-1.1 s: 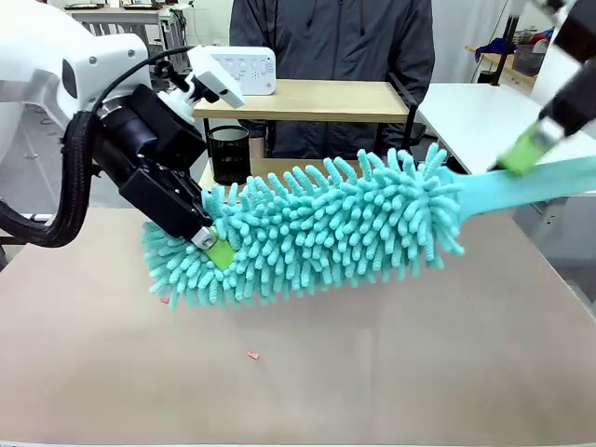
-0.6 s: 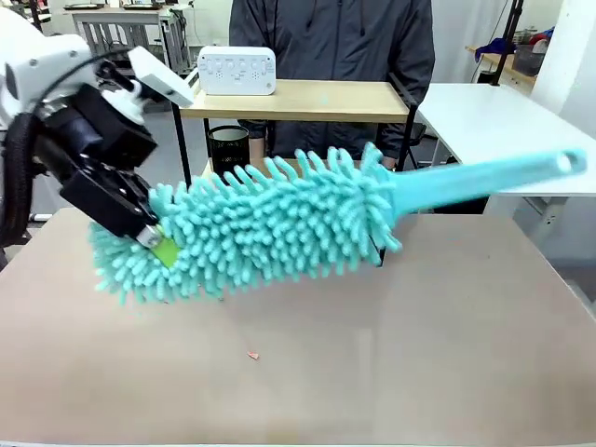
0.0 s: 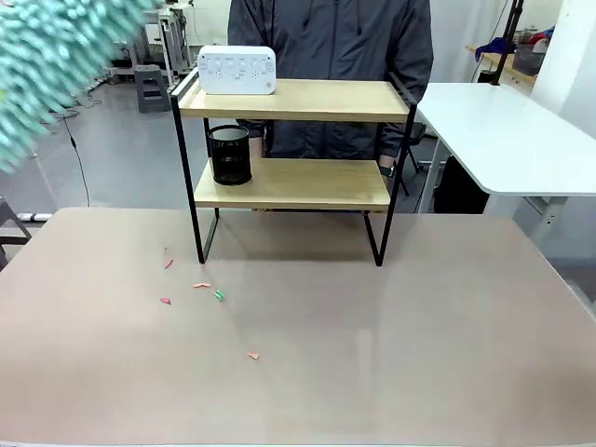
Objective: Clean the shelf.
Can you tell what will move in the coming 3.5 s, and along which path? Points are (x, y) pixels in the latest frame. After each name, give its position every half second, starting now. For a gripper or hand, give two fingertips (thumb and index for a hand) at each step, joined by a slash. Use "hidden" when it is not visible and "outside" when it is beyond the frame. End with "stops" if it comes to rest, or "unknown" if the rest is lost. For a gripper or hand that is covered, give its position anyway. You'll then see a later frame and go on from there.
turquoise microfiber duster: (60, 54) (51, 138) (44, 202) (39, 187) (38, 182) (45, 173) (125, 66) (238, 56)
hand on the left: outside outside outside (85, 140)/(72, 140) (84, 142)/(74, 138) (93, 140)/(84, 134) (183, 115)/(181, 121) (249, 119)/(256, 123)
hand on the right: outside outside outside (374, 190)/(379, 201) (373, 187)/(378, 199) (371, 183)/(376, 195) outside (356, 179)/(360, 191)
robot's left gripper: (8, 96)/(22, 101) outside (18, 216)/(17, 224) (5, 204)/(4, 212) (2, 193)/outside (3, 193)/(2, 220) (57, 170)/(70, 212) (133, 176)/(143, 217)
robot's right gripper: outside outside outside outside outside outside (584, 218)/(593, 167) (475, 230)/(489, 175)

